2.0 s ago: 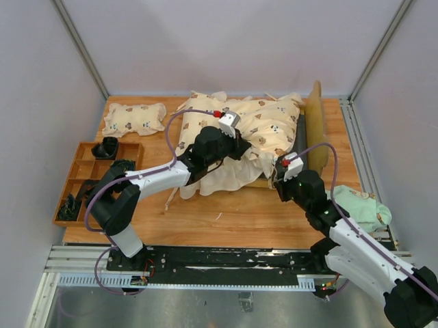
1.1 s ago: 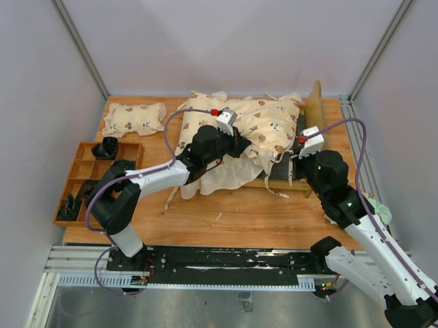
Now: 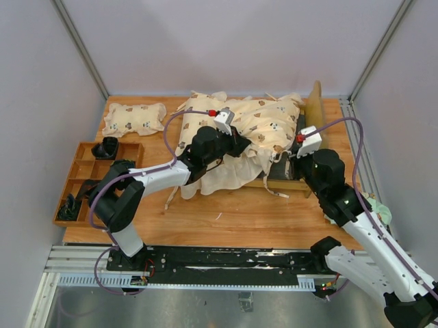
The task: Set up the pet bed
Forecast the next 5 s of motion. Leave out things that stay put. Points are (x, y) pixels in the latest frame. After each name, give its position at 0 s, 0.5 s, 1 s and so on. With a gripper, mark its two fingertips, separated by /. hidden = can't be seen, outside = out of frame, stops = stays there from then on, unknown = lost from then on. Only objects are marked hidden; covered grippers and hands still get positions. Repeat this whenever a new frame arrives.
wooden pet bed frame with headboard: (256, 141) (256, 141) (256, 141) (256, 141) (256, 139) (254, 134) stops
robot's left gripper: (250, 140)/(250, 140) (250, 141)/(250, 141) (250, 142)/(250, 142) (251, 143)/(251, 143) (251, 143)/(251, 143) (250, 138)/(250, 138) (250, 137)/(250, 137) (250, 138)/(250, 138) (256, 138)/(256, 138) (246, 140)/(253, 141) (255, 170)/(265, 177)
robot's right gripper: (290, 155)/(290, 155) (290, 161)/(290, 161) (284, 164)/(285, 163) (289, 173)/(298, 173) (281, 190)/(291, 190) (275, 180)/(288, 179) (278, 181)/(290, 181) (281, 178)/(281, 178) (292, 191)/(292, 191) (296, 205)/(296, 205) (303, 202)/(304, 202)

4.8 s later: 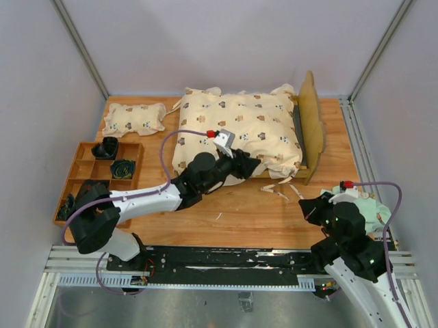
robot's left gripper: (250, 154)/(260, 159) (262, 187)/(272, 196) (272, 193)/(280, 201) (263, 191)/(269, 207) (278, 187)/(280, 203) (285, 195)/(285, 197) (284, 190)/(284, 190) (275, 193)/(275, 193) stops
robot's right gripper: (301, 201)/(302, 201) (304, 203)/(304, 203) (298, 200)/(298, 200) (285, 201)/(285, 201) (283, 199)/(284, 199) (282, 198)/(282, 198) (290, 198)/(295, 202) (301, 200)/(304, 207) (302, 196)/(303, 202) (293, 195)/(293, 201) (293, 192)/(292, 199)

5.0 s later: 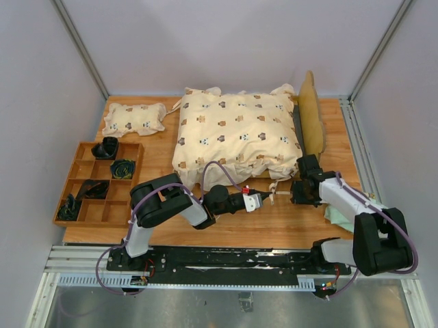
robot's left gripper: (272, 194)/(272, 194) (273, 194)/(273, 194) (273, 195)/(273, 195) (272, 199)/(272, 199) (267, 191)/(272, 202) (269, 191)/(274, 201) (283, 181)/(288, 189) (287, 178)/(293, 186) (284, 183)/(284, 183) (287, 181)/(287, 181) (288, 182)/(288, 182)
robot's right gripper: (293, 191)/(293, 199) (291, 190)/(290, 196) (297, 196)/(297, 196) (311, 190)/(312, 190) (304, 181)/(304, 181) (301, 177)/(301, 177) (300, 179)/(300, 178) (299, 179)/(300, 179) (299, 181)/(299, 181) (291, 185)/(292, 185) (285, 182)/(285, 182)

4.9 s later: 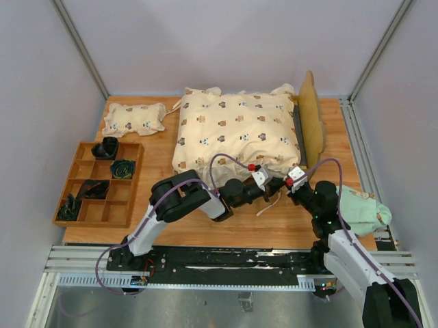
robot's left gripper: (288, 182)/(288, 182) (287, 181)/(287, 181) (286, 175)/(286, 175) (284, 179)/(285, 180) (271, 184)/(273, 189) (274, 168)/(279, 175) (276, 168)/(281, 175) (278, 170)/(281, 174) (280, 171)/(280, 171) (284, 167)/(284, 167) (286, 167)/(286, 167)
robot's right gripper: (285, 182)/(285, 182) (288, 182)/(288, 182) (288, 184)/(288, 184) (286, 182)/(286, 182) (285, 179)/(285, 179) (284, 176)/(284, 176) (283, 175)/(283, 175) (283, 176)/(283, 176) (281, 180)/(284, 178) (284, 184)/(296, 182) (282, 195)/(293, 195)

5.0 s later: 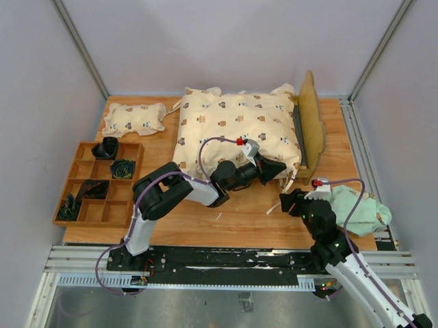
robot's left gripper: (286, 166)/(286, 166) (288, 165)/(288, 165) (296, 154)/(296, 154) (293, 146)/(293, 146) (279, 137)/(279, 137) (274, 133)/(274, 133) (262, 186)/(262, 186) (251, 204)/(251, 204) (250, 202)/(258, 213) (244, 168)/(262, 183) (210, 149)/(231, 157)
robot's right gripper: (282, 194)/(293, 195) (282, 199)/(286, 200) (306, 191)/(306, 191) (321, 190)/(321, 190) (316, 187)/(316, 187) (317, 186)/(318, 186) (327, 167)/(327, 168) (330, 168)/(331, 168) (328, 162)/(334, 166) (323, 164)/(331, 168) (276, 186)/(283, 188)

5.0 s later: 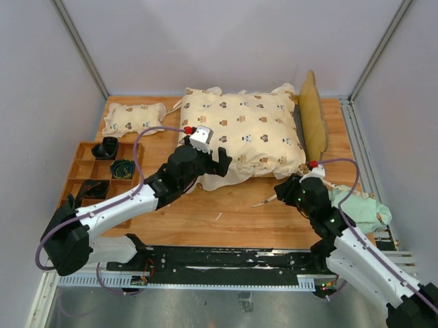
robot's left gripper: (210, 149)/(232, 157) (205, 158)/(226, 166) (207, 161)/(228, 166) (203, 161)/(225, 166) (201, 158)/(222, 163) (222, 175)/(239, 179) (232, 173)/(247, 174) (236, 172)/(236, 172) (229, 178)/(229, 178) (219, 186)/(230, 189) (202, 160)/(225, 164)
robot's right gripper: (277, 186)/(284, 188) (278, 170)/(287, 176) (281, 167)/(281, 167) (306, 177)/(306, 177) (304, 180)/(309, 182) (287, 176)/(298, 179) (267, 174)/(278, 177) (282, 170)/(282, 170) (296, 173)/(296, 173) (292, 178)/(305, 180) (283, 168)/(295, 168)

